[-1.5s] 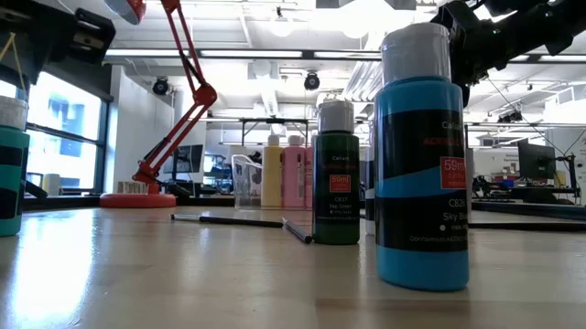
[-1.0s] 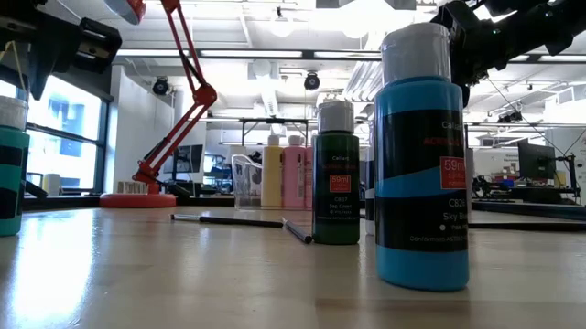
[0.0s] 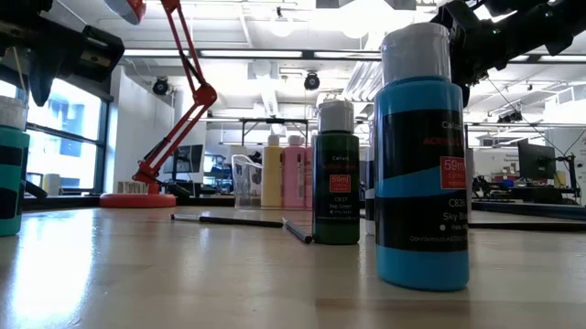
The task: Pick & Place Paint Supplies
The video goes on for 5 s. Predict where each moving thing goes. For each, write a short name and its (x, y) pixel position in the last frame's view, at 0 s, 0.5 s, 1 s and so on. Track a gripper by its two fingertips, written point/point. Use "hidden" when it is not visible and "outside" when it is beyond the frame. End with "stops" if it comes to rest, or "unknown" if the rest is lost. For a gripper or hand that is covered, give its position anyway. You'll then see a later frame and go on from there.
robot's left gripper: (35, 101)/outside (33, 108)/outside (33, 107)/outside (33, 108)/outside (33, 108)/outside (34, 108)/outside (36, 104)/outside (31, 122)/outside (31, 122)/outside (22, 121)/outside (25, 121)/outside

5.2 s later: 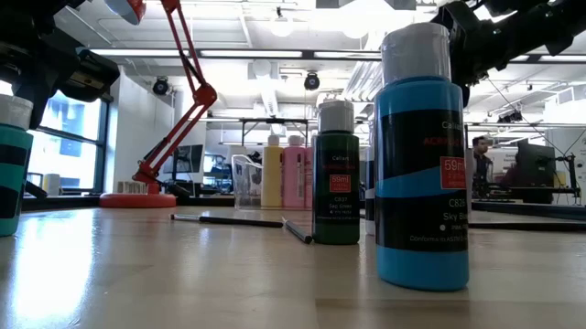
teal paint bottle: (6, 166) (77, 121) (147, 75) (190, 81) (233, 88) (257, 111) (260, 146) (255, 173) (256, 182) stops
robot's left gripper: (23, 120)/outside (61, 113)/(23, 105) (151, 42)/(135, 37) outside (242, 54)/(247, 53) (252, 100)/(257, 99) (257, 130)/(263, 130) (251, 156)/(258, 155) (254, 167)/(260, 166) (254, 166)/(260, 165) (255, 173)/(261, 173)

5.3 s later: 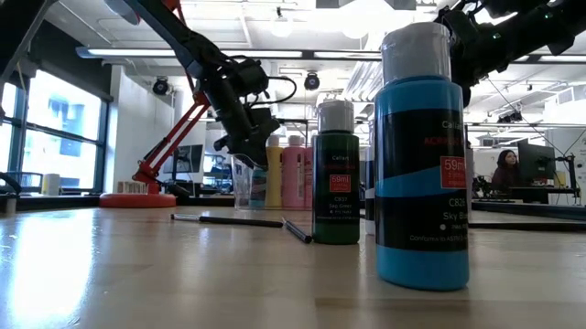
robot's left gripper: (256, 174)/(264, 173) (257, 174)/(264, 173) (256, 174)/(265, 173) (254, 174)/(268, 173) (255, 174)/(268, 173) (256, 173)/(270, 171) (254, 171)/(268, 171) (257, 150)/(270, 148) (270, 99)/(278, 94) (257, 67)/(257, 60) (211, 20)/(197, 9)

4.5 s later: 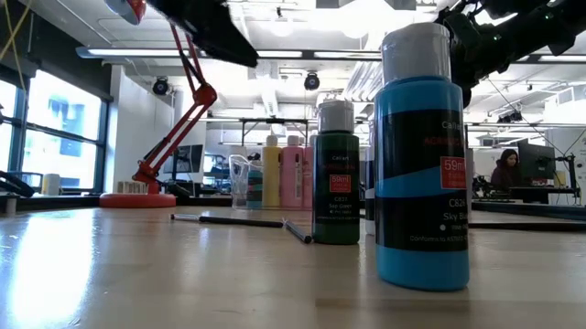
robot's left gripper: (257, 67)/(257, 60) (211, 20)/(197, 9) (185, 24)/(169, 9) (186, 28)/(170, 9) (186, 28)/(170, 9) (185, 33)/(170, 15) (178, 34)/(172, 27) (176, 36)/(171, 31) (176, 36)/(172, 32) stops

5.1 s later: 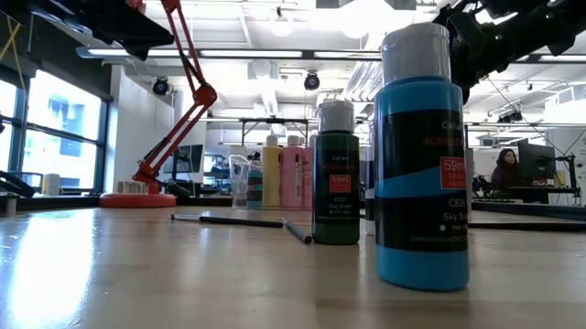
robot's left gripper: (174, 40)/(170, 36) (157, 17)/(149, 13) (141, 18)/(106, 1) (101, 15)/outside (35, 30)/outside (137, 38)/outside outside outside outside outside outside

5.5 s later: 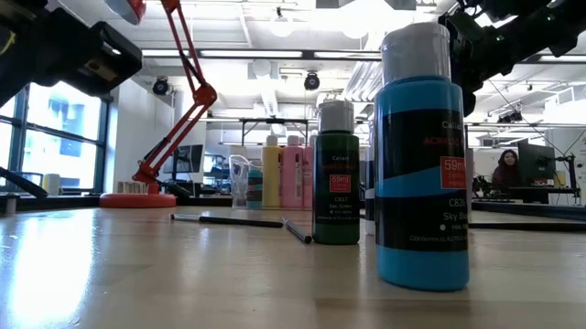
white paint bottle: hidden hidden hidden hidden hidden hidden hidden hidden (57, 67) (188, 54) (253, 42)
robot's left gripper: outside outside outside outside outside outside outside outside (64, 28)/outside (200, 45)/(192, 35) (254, 31)/(257, 24)

